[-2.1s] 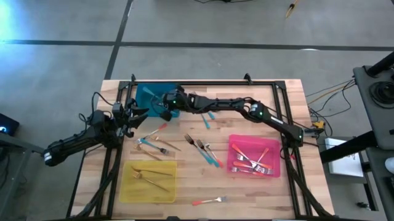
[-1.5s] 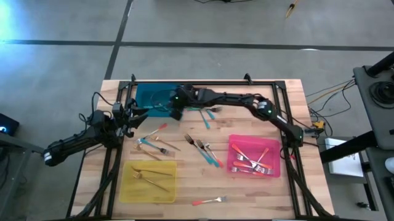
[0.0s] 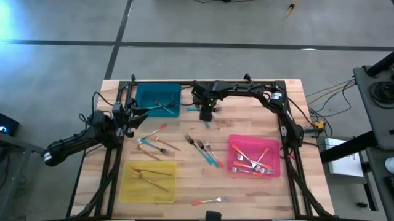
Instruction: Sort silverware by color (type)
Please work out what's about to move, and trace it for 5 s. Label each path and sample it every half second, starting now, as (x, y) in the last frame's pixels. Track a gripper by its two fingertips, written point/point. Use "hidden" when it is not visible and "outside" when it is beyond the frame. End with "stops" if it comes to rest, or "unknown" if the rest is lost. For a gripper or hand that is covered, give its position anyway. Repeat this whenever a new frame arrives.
teal-handled fork: (204, 109) (204, 110) (204, 110) (202, 105) (174, 96) (163, 95) (163, 94) (163, 94) (161, 97) (157, 104) (157, 104)
robot's right gripper: (203, 109)/(203, 106) (202, 110)/(203, 108) (201, 109)/(202, 108) (200, 105)/(200, 105) (169, 89)/(169, 89) (164, 93)/(164, 93) (163, 91)/(163, 91) (163, 91)/(163, 91) (163, 92)/(163, 91) (164, 89)/(166, 85) (204, 96)/(206, 95)

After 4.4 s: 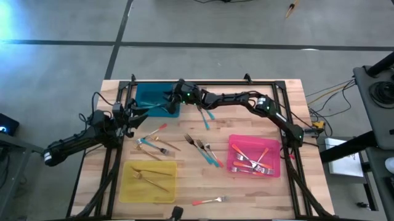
robot's right gripper: (162, 92)/(164, 89) (201, 94)/(203, 93) (203, 103)/(205, 101) (202, 102)/(204, 100) (200, 104)/(202, 103) (201, 106)/(202, 105) (198, 102)/(200, 100) (205, 105)/(207, 104) (203, 104)/(205, 102) (202, 104)/(204, 102) (204, 107)/(205, 105)

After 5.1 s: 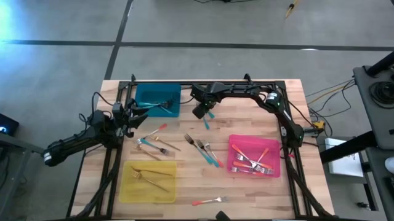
teal-handled fork: (203, 106) (202, 106) (179, 91) (162, 87) (161, 95) (160, 101) (159, 108) stops
teal-handled fork: (203, 116) (203, 116) (203, 116) (203, 116) (203, 116) (203, 116) (203, 116) (203, 116) (203, 116) (203, 115) (198, 106)
robot's right gripper: (204, 108)/(206, 106) (203, 106)/(204, 106) (186, 91)/(186, 91) (167, 89)/(167, 89) (168, 98)/(169, 98) (169, 102)/(169, 102) (168, 112)/(169, 110) (196, 115)/(197, 113) (198, 113)/(201, 109) (200, 113)/(201, 111) (197, 105)/(197, 105)

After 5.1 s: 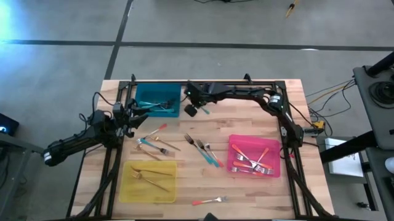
teal-handled fork: (196, 104) (164, 92) (159, 100) stops
robot's right gripper: (195, 101)/(195, 101) (164, 85)/(164, 85) (160, 95)/(160, 95) (164, 100)/(164, 100) (172, 101)/(174, 98) (208, 124)/(209, 121) (216, 146)/(217, 143) (211, 150)/(213, 148) (209, 151)/(211, 149) stops

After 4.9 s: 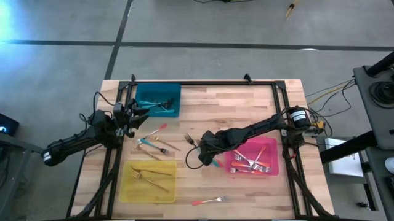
small coral-handled fork: (214, 155) (214, 155) (214, 155) (214, 155) (214, 155) (214, 155) (216, 149) hidden hidden (250, 144) (250, 144)
robot's right gripper: (205, 150)/(207, 148) (208, 149)/(210, 147) (207, 152)/(209, 150) (208, 150)/(210, 147) (209, 152)/(211, 150) (209, 152)/(209, 151) (208, 145)/(208, 145) (229, 138)/(229, 138) (247, 152)/(247, 152) (242, 155)/(243, 153) (221, 173)/(221, 170)

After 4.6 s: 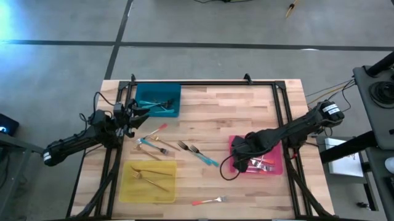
coral-handled fork: (209, 201) (209, 201) (209, 201) (209, 202) (209, 203) (209, 203) (222, 187) (237, 167) (252, 148) stops
robot's right gripper: (240, 157)/(241, 154) (218, 181)/(218, 178) (216, 199)/(215, 196) (214, 204)/(212, 201) (213, 206)/(211, 203) (211, 204)/(211, 204) (215, 198)/(215, 198) (244, 160)/(244, 160) (254, 149)/(254, 149) (254, 150)/(255, 149) (250, 144)/(250, 141)

